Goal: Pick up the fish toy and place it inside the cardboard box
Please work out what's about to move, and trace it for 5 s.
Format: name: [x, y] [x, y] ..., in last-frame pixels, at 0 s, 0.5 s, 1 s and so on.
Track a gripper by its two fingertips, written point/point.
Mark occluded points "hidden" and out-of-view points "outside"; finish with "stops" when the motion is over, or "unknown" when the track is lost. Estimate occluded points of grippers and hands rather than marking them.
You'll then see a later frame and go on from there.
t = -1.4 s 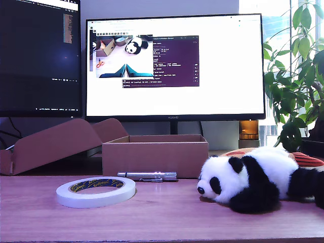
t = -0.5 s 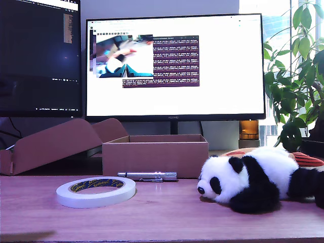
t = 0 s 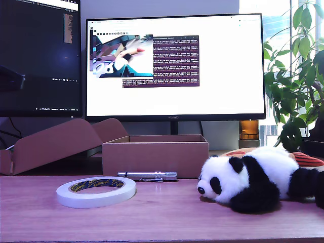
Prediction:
orange fish toy with red tail: [265, 158] [265, 158] [265, 158] [265, 158] [265, 158] [265, 158] [265, 158] [262, 156] [259, 153] [252, 140] [238, 112]
black robot gripper: outside outside [271, 82]/[273, 84] [264, 86]/[266, 88] [251, 92]/[255, 95] [239, 107]/[245, 114] [226, 130]/[236, 141] [228, 140]/[237, 149] [229, 150]/[238, 156] [225, 144]/[232, 149] [213, 114]/[219, 118]

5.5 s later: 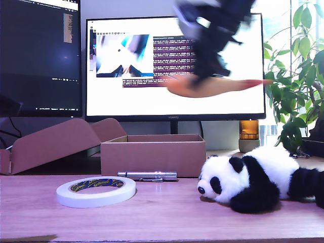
orange fish toy with red tail: [213, 87] [173, 89] [157, 104] [154, 111] hidden hidden hidden hidden hidden hidden hidden
black robot gripper: [189, 85]/[193, 89] [155, 86]/[156, 91] [141, 99]/[140, 107] [137, 106]/[138, 116] [140, 109]/[146, 118] [146, 114]/[160, 120] [153, 110]/[169, 113] [160, 97]/[163, 99] [222, 73]/[224, 75] [285, 66]/[287, 68] outside

